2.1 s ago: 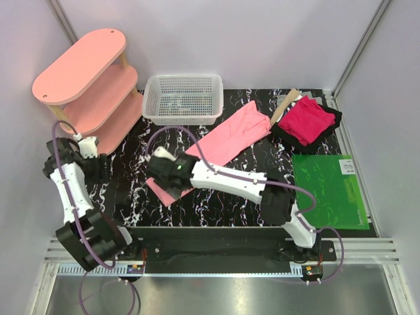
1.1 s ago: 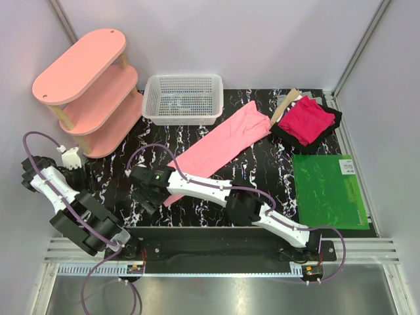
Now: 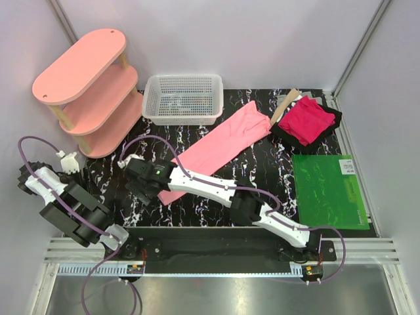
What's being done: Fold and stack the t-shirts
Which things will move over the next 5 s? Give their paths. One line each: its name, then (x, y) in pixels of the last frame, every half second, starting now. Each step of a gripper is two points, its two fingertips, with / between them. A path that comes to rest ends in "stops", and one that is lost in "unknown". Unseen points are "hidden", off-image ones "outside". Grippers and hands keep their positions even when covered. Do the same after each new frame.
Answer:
pink t-shirt: (213, 150) (213, 150) (213, 150) (213, 151) (209, 157) (203, 165) (210, 162) stops
robot's left gripper: (89, 195)/(101, 192) (89, 195)/(102, 193) (90, 197)/(102, 195) (89, 197)/(101, 194) (89, 197)/(101, 194) (90, 192)/(102, 189) (88, 182)/(101, 180) (99, 175)/(112, 175) (113, 177)/(125, 178) (123, 176)/(136, 177) (132, 172)/(143, 174)
robot's right gripper: (147, 199)/(160, 184) (152, 198)/(164, 184) (154, 195)/(163, 184) (157, 193)/(159, 190) (160, 196)/(160, 196) (147, 201)/(147, 201) (178, 191)/(179, 191) (181, 182)/(181, 182) (195, 171)/(196, 171) (203, 166)/(203, 166) (207, 165)/(211, 163)

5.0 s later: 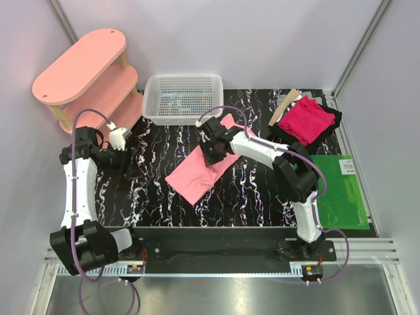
pink t-shirt: (211, 160) (211, 160) (210, 160) (209, 158) (209, 155) (213, 153) (213, 153) (213, 153) (213, 153) (210, 156) (188, 180)
robot's left gripper: (131, 172)/(142, 174) (136, 170)/(147, 173) (134, 169)/(146, 172) (132, 170)/(145, 172) (130, 169)/(143, 172) (100, 165)/(113, 163) (97, 169)/(110, 167) stops
robot's right gripper: (207, 165)/(210, 164) (216, 143)/(228, 139) (193, 164)/(203, 165) (191, 178)/(200, 183) (192, 171)/(205, 172) (184, 190)/(198, 174) (173, 187)/(186, 170) (174, 192)/(186, 176) (180, 188)/(188, 179) (185, 183)/(185, 183) (157, 211)/(157, 211)

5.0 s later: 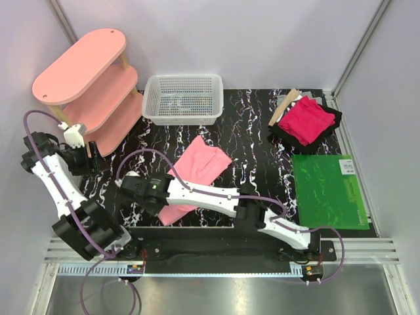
pink t-shirt: (188, 180) (187, 179) (188, 173) (192, 166) (195, 162) (195, 163) (195, 164) (195, 164) (195, 165) (194, 167) (192, 169)
robot's left gripper: (96, 168)/(109, 166) (95, 165)/(108, 164) (98, 165)/(111, 163) (116, 162)/(129, 164) (122, 163)/(135, 165) (121, 162)/(135, 164) (138, 154)/(151, 159) (158, 161)/(169, 166) (177, 166)/(188, 172) (182, 174)/(192, 181) (177, 172)/(186, 181)
robot's right gripper: (158, 207)/(158, 207) (178, 175)/(178, 175) (185, 163)/(185, 163) (202, 152)/(217, 148) (200, 128)/(218, 126) (191, 164)/(205, 170) (195, 172)/(208, 180) (207, 138)/(220, 144) (223, 138)/(235, 147) (211, 147)/(222, 155) (203, 155)/(213, 164)

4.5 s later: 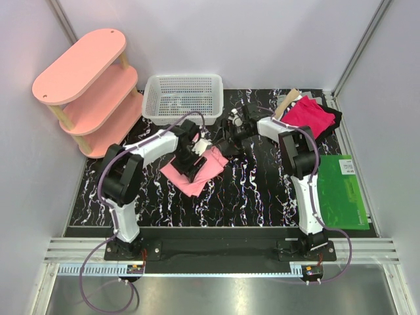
pink t-shirt: (194, 167) (192, 169) (191, 172) (187, 177) (184, 178) (190, 164) (228, 116) (282, 92) (305, 103) (309, 120) (313, 128)
robot's left gripper: (182, 174)/(192, 181) (177, 172)/(186, 181) (176, 180)/(184, 190) (182, 183)/(189, 194) (182, 185)/(189, 195) (164, 157)/(174, 166) (139, 149)/(152, 156) (139, 155)/(152, 162) stops
robot's right gripper: (211, 147)/(222, 155) (203, 155)/(213, 164) (201, 158)/(211, 167) (193, 163)/(205, 171) (197, 174)/(197, 174) (196, 166)/(196, 166) (237, 106)/(237, 106) (292, 84)/(292, 84) (320, 92)/(320, 92) (320, 112)/(322, 122) (331, 102)/(338, 122)

